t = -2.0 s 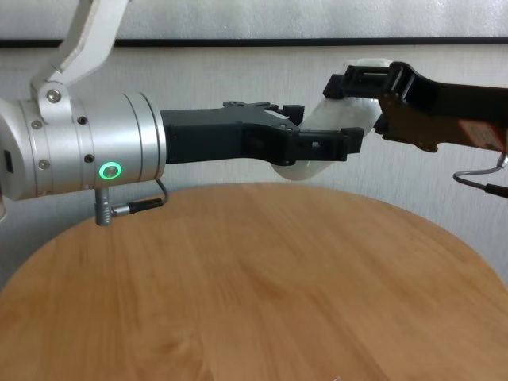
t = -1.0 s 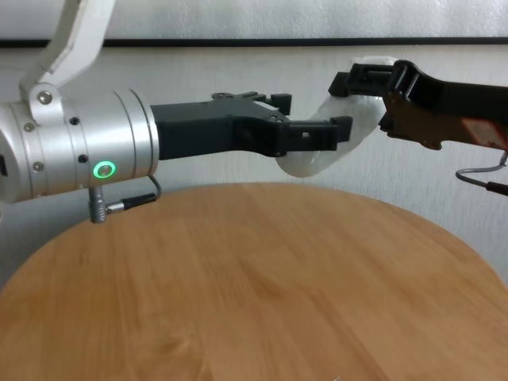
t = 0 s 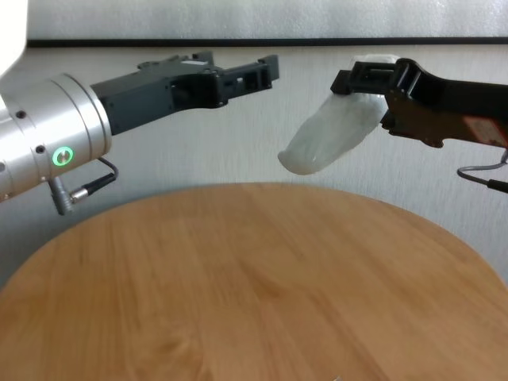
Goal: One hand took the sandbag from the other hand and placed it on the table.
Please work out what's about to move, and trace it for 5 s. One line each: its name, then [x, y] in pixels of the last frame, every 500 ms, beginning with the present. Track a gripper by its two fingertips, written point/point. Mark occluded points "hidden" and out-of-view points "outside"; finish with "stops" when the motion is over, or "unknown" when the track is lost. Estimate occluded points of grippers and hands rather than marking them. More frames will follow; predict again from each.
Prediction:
white sandbag: [341, 116] [339, 114] [339, 112] [339, 110] [334, 122] [332, 138] [342, 151] [353, 164] [368, 180] [399, 209] [420, 229]
robot's left gripper: [210, 43]/[269, 45] [189, 42]/[250, 43] [179, 65]/[239, 68] [178, 86]/[238, 92] [179, 85]/[239, 91] stops
robot's right gripper: [339, 77]/[361, 104] [338, 76]/[360, 103] [339, 75]/[360, 102] [337, 72]/[358, 100] [330, 80]/[352, 107] [327, 100]/[350, 126] [327, 116]/[350, 140] [333, 130]/[358, 150] [354, 153]/[383, 167] [383, 183]/[414, 193] [402, 205]/[434, 212]

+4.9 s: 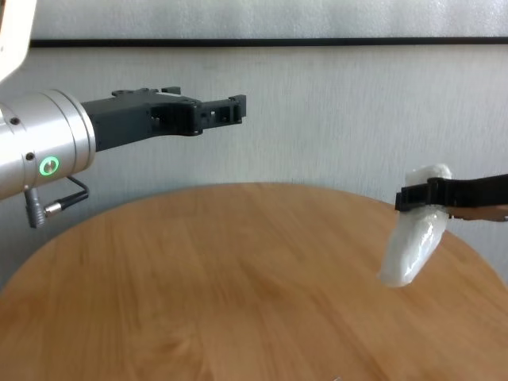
white sandbag: [417, 225] [433, 241] [445, 250] [454, 258] [452, 263] [433, 269] [425, 273] stops
robot's right gripper: [399, 201]/[431, 209] [413, 217]/[445, 223] [425, 230]/[458, 234] [430, 239]/[463, 242] [426, 242]/[460, 245] [421, 242]/[466, 245] [416, 240]/[473, 245] [415, 239]/[473, 244] [408, 223]/[466, 225] [391, 187]/[450, 184] [364, 150]/[423, 144]

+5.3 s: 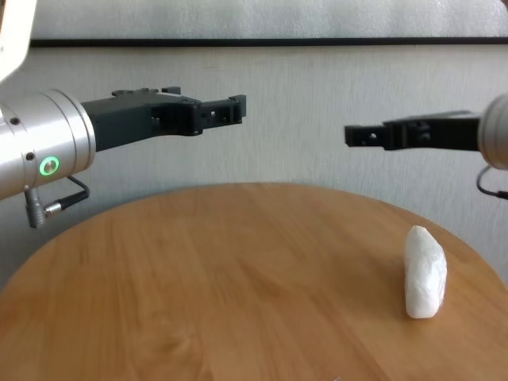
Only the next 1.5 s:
robot's right gripper: [343, 131]/[402, 124] [312, 110]/[371, 101] [293, 110]/[353, 100] [292, 116]/[351, 106]

